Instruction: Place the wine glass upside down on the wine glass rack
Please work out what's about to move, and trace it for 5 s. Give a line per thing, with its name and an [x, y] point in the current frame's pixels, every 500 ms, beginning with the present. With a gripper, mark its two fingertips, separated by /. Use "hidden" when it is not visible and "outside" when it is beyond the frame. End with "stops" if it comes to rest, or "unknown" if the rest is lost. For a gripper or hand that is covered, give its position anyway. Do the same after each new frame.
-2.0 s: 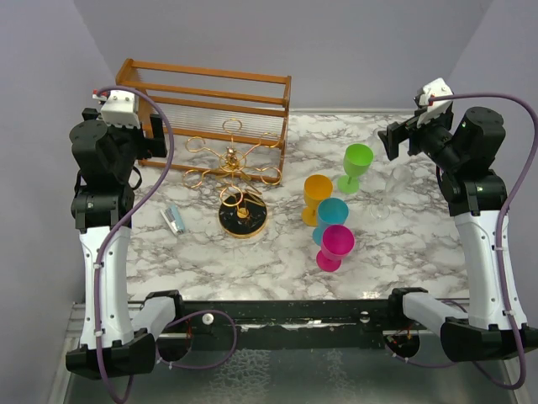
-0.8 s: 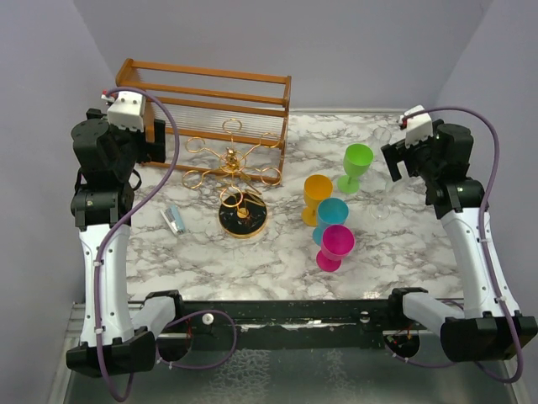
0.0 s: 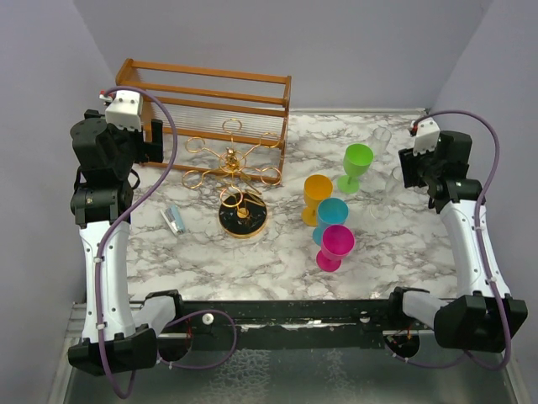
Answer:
clear wine glass: [391, 192] [391, 192] [390, 194] [415, 161] [431, 111] [370, 94] [321, 85] [307, 87] [307, 89] [296, 83] [246, 60]
robot's left gripper: [118, 128]/[158, 134] [119, 131]/[158, 137] [120, 132]/[159, 138] [119, 128]/[159, 133] [127, 106]/[166, 110] [153, 84]/[184, 89] [230, 70]/[252, 77] [251, 89]/[264, 87] [263, 99]/[268, 98] [267, 100]/[268, 99] [222, 80]/[222, 79]
robot's right gripper: [405, 172]/[423, 167] [405, 173]/[411, 171] [406, 173]/[408, 172] [428, 146]/[430, 145] [450, 88]/[452, 87] [400, 77]/[401, 76] [348, 67]/[349, 65] [341, 64]/[342, 63] [340, 67]/[341, 66] [343, 69]/[344, 68] [350, 77]/[377, 52]

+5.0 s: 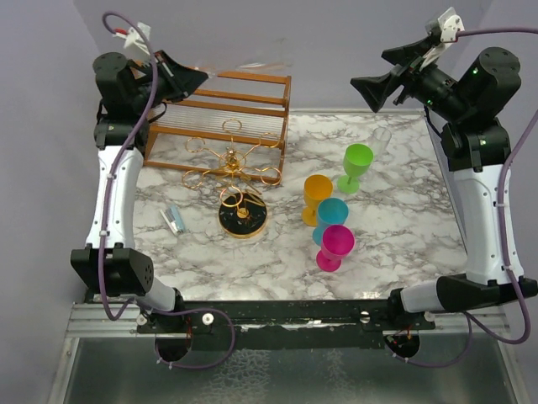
clear wine glass: [245, 60] [189, 43] [145, 83] [158, 137] [186, 148] [206, 159] [204, 169] [199, 173] [195, 175] [192, 177] [188, 180]
robot's left gripper: [206, 74]/[207, 74] [131, 40]/[132, 41] [86, 61]/[88, 62] [132, 98]/[133, 100] [175, 103]/[175, 105] [200, 112]/[200, 114] [207, 126]/[207, 127] [211, 135]/[211, 136] [212, 138]/[211, 140] [206, 139]/[205, 141] [196, 142]/[196, 143]
robot's right gripper: [353, 78]/[382, 52] [359, 107]/[390, 80] [356, 121]/[385, 95] [355, 127]/[383, 101] [355, 129]/[382, 103] [355, 132]/[382, 105] [354, 134]/[381, 108] stops

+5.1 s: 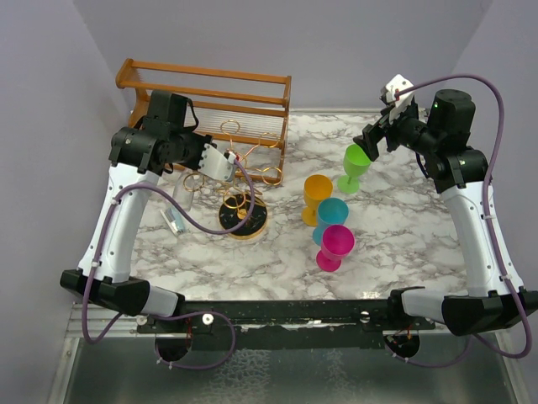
clear wine glass: [187, 181] [185, 181] [188, 178] [197, 169] [202, 165] stops
clear wine glass: [375, 151] [375, 151] [375, 151] [375, 151] [375, 151] [375, 151] [375, 151] [375, 151] [375, 152] [388, 138] [400, 113]
robot's left gripper: [196, 143]/[195, 145] [192, 145]/[191, 148] [190, 148]/[189, 151] [188, 150]/[184, 159] [185, 144]/[180, 157] [182, 112]/[184, 128] [158, 77]/[192, 106] [155, 80]/[191, 106] [153, 78]/[190, 104] [151, 77]/[188, 102] [136, 68]/[179, 90]
robot's right gripper: [354, 138]/[380, 112] [354, 138]/[380, 111] [354, 141]/[379, 115] [354, 142]/[380, 117] [361, 137]/[390, 114] [377, 125]/[410, 112] [382, 131]/[408, 124] [384, 134]/[398, 130] [386, 137]/[394, 134] [395, 137]/[396, 136] [424, 87]/[425, 87]

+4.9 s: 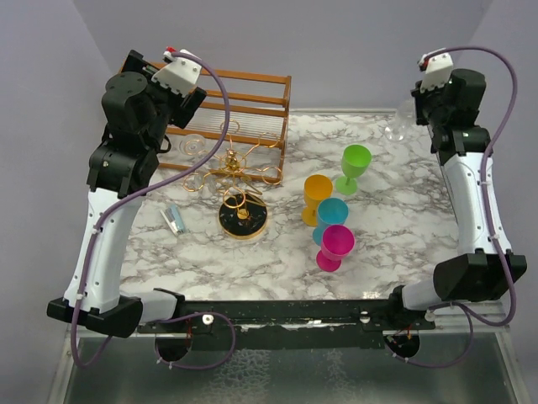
clear wine glass: [403, 120] [385, 85] [352, 74] [335, 84] [333, 89] [334, 90] [322, 87] [287, 76] [225, 54] [185, 59] [173, 96]
robot's left gripper: [140, 71]/[181, 93] [141, 54]/[188, 70] [211, 65]/[241, 78] [261, 80]/[277, 83] [284, 97]/[291, 98] [289, 101]/[293, 101] [289, 99]/[289, 99] [235, 76]/[236, 76] [178, 55]/[179, 55] [123, 46]/[124, 46] [123, 72]/[124, 73]
robot's right gripper: [418, 102]/[419, 101] [418, 59]/[420, 58] [390, 54]/[392, 53] [377, 63]/[378, 62] [374, 67]/[375, 66] [374, 68]/[375, 67] [373, 73]/[375, 71] [368, 82]/[385, 63] [371, 84]/[393, 63] [369, 106]/[391, 85] [370, 111]/[393, 90]

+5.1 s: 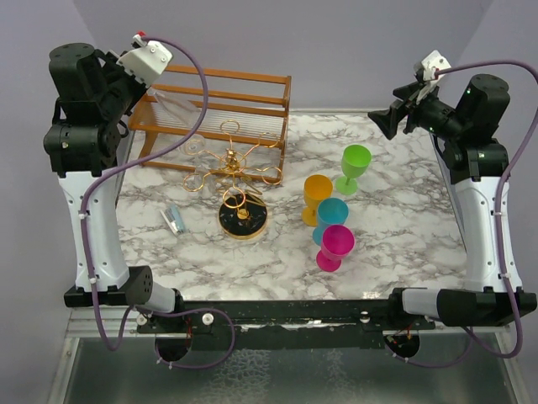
clear wine glass: [170, 104] [197, 119] [208, 127] [219, 134] [226, 139] [235, 142] [244, 148] [242, 152] [239, 154] stops
robot's left gripper: [127, 75]/[128, 76] [167, 88]/[167, 88] [188, 91]/[189, 92] [210, 96]/[210, 97] [218, 103]/[218, 104] [230, 106]/[230, 106] [243, 111]/[243, 112] [246, 120]/[246, 121] [240, 123]/[240, 124] [233, 126]/[233, 127] [230, 124]/[230, 125]
robot's right gripper: [369, 112]/[392, 91] [371, 114]/[394, 92] [370, 115]/[393, 94] [369, 118]/[393, 97] [369, 120]/[393, 98] [370, 121]/[393, 100] [369, 123]/[392, 102] stops

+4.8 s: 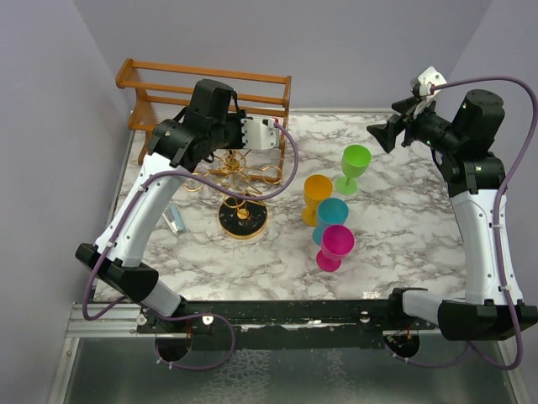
robot's left gripper: [230, 126]/[230, 127] [229, 121]/[229, 122] [229, 125]/[229, 127] [228, 127]/[229, 130] [227, 131]/[228, 135] [227, 130]/[227, 138] [226, 129]/[226, 138] [216, 123]/[216, 134] [191, 81]/[206, 118] [181, 69]/[204, 103] [181, 70]/[204, 104]
robot's right gripper: [368, 126]/[391, 105] [368, 127]/[391, 106] [368, 127]/[391, 106] [368, 128]/[391, 107] [368, 128]/[390, 108] [368, 129]/[390, 109] [368, 130]/[390, 109] [369, 130]/[392, 109] [372, 136]/[394, 119] [366, 152]/[381, 143] [364, 155]/[374, 149]

